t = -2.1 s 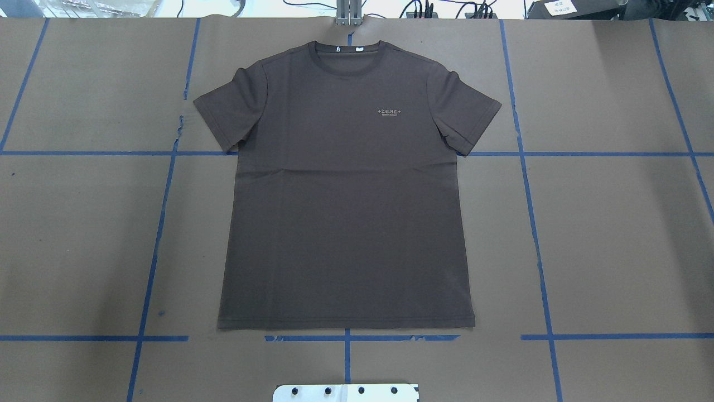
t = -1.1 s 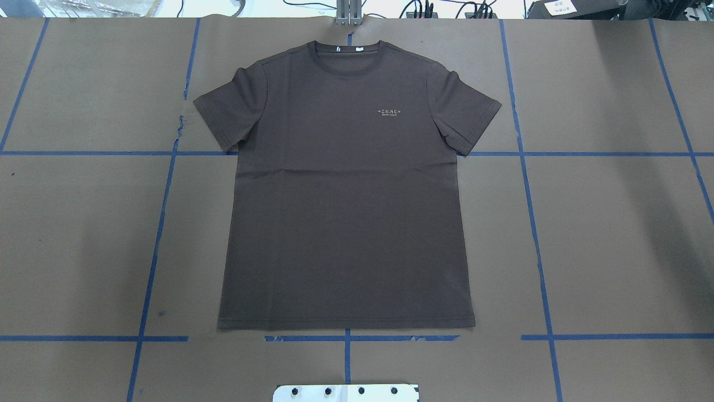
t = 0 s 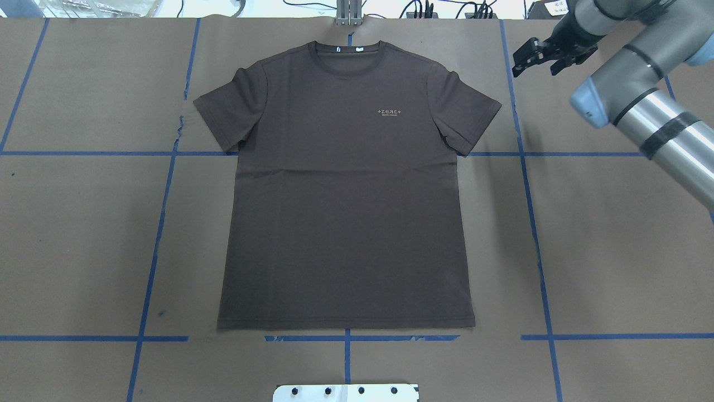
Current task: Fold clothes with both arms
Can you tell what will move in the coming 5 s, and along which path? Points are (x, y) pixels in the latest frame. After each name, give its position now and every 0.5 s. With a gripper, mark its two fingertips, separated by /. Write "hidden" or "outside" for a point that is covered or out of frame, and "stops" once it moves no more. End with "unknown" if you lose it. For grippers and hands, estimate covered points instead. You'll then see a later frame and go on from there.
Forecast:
robot's right gripper: (514, 75)/(550, 73) (481, 97)/(516, 96) (479, 102)/(513, 101) (483, 106)/(515, 105) (484, 105)/(507, 105) (488, 104)/(494, 104) (489, 102)/(489, 102) (486, 106)/(501, 105) (481, 107)/(513, 105) (487, 106)/(503, 106) (487, 101)/(488, 101)

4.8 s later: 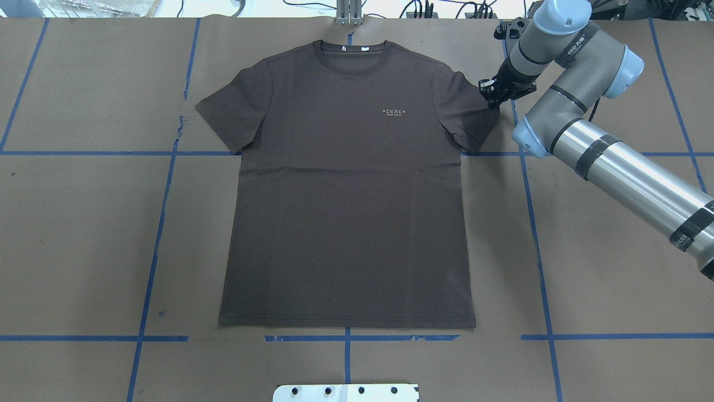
robot's left gripper: outside outside outside outside outside outside/(21, 54) (101, 67)/(142, 66) (157, 80)/(195, 76) (181, 99)/(218, 95) (186, 107)/(221, 104) (192, 107)/(219, 105)
robot's right gripper: (490, 105)/(495, 105) (470, 89)/(470, 89) (419, 88)/(420, 88) (401, 105)/(402, 105) (399, 106)/(403, 105) (382, 102)/(414, 99) (414, 93)/(457, 94) (448, 97)/(491, 97) stops

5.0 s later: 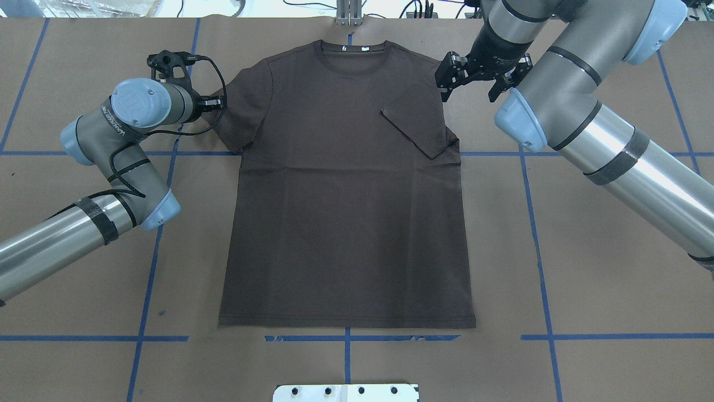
robot's left gripper: (192, 107)/(219, 105) (202, 105)/(216, 104) (220, 98)/(221, 98) (262, 75)/(263, 75) (283, 73)/(284, 73) (294, 80)/(303, 78) (280, 97)/(317, 89) (232, 131)/(273, 126) (210, 144)/(253, 140) stops
robot's right gripper: (444, 99)/(488, 99) (444, 102)/(487, 102) (444, 105)/(487, 104) (446, 104)/(489, 103) (453, 102)/(496, 102) (454, 104)/(497, 103) (455, 114)/(498, 113) (441, 180)/(486, 182) (445, 277)/(488, 283) (452, 312)/(495, 317) (450, 321)/(488, 326)

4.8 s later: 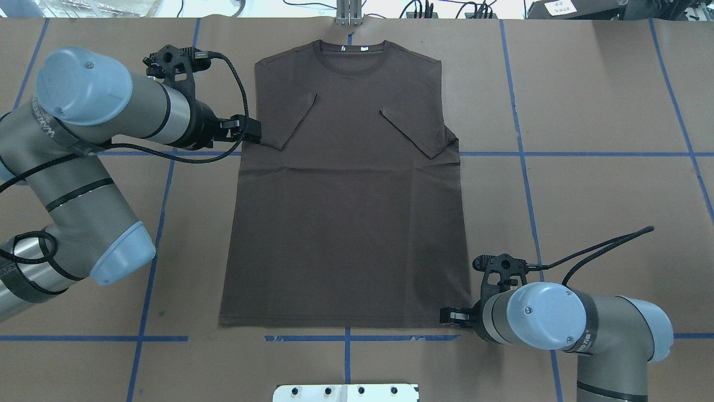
robot's left gripper: (214, 142)/(257, 138) (213, 142)/(257, 138) (213, 142)/(257, 138) (213, 142)/(257, 138) (214, 143)/(257, 139) (215, 143)/(258, 139) (215, 143)/(258, 139) (216, 145)/(259, 142) (219, 212)/(262, 201) (212, 290)/(253, 274) (212, 323)/(250, 306)
robot's right gripper: (450, 318)/(492, 323) (458, 324)/(478, 326) (464, 325)/(471, 326) (465, 325)/(466, 325) (464, 322)/(466, 322) (463, 315)/(475, 317) (466, 311)/(475, 312) (468, 312)/(469, 312) (464, 316)/(464, 317) (463, 316)/(463, 316) (457, 312)/(458, 312)

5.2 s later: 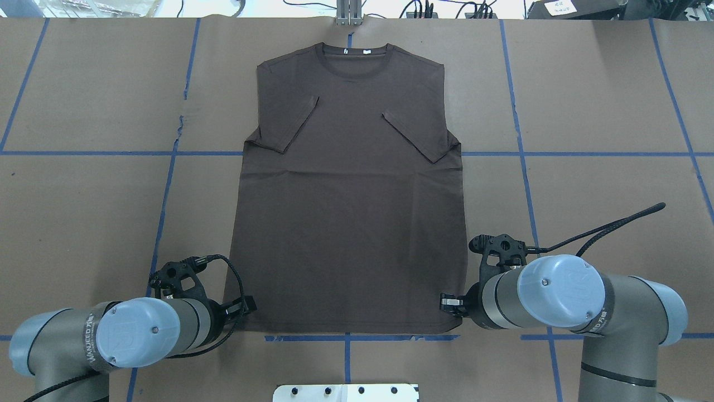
dark brown T-shirt: (349, 195) (349, 195) (349, 195) (349, 196) (348, 212) (344, 248) (342, 242) (340, 222) (337, 206) (335, 190) (333, 182)
robot's left gripper: (211, 325)/(247, 309) (214, 324)/(243, 311) (224, 320)/(238, 314) (233, 318)/(234, 317) (233, 318)/(235, 317) (216, 366)/(218, 366) outside (208, 325)/(209, 325) (216, 213)/(217, 213) (204, 168)/(205, 168) (206, 152)/(207, 152)
robot's right gripper: (456, 311)/(457, 311) (457, 309)/(458, 309) (457, 309)/(458, 309) (457, 310)/(458, 310) (457, 319)/(458, 319) (476, 343)/(478, 344) (492, 354)/(493, 355) (467, 276)/(468, 276) (451, 174)/(452, 174) (443, 124)/(443, 125) (428, 104)/(429, 104)

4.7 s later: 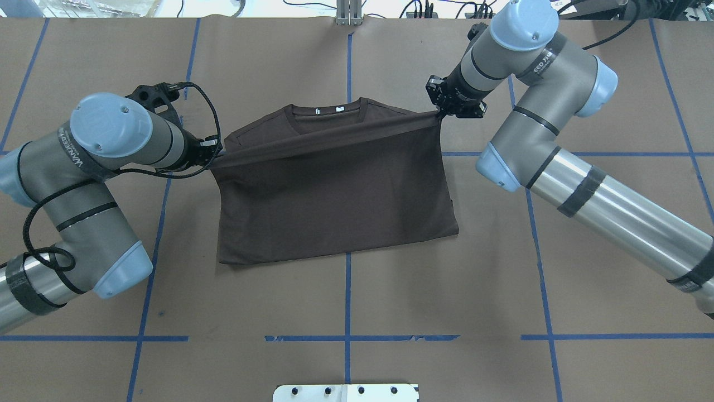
robot's left gripper: (204, 162)/(205, 161) (209, 146)/(210, 146) (211, 137)/(212, 136) (211, 132)/(212, 131) (213, 129)/(214, 129) (216, 127)/(220, 125) (215, 126)/(238, 115) (214, 131)/(251, 112) (217, 128)/(255, 109) stops
robot's right gripper: (439, 115)/(440, 116) (424, 100)/(425, 101) (422, 95)/(423, 96) (425, 90)/(426, 90) (425, 89)/(426, 89) (419, 88)/(421, 89) (405, 85)/(435, 99) (426, 125)/(463, 140) (425, 187)/(463, 197) (422, 197)/(460, 206) (428, 199)/(458, 206)

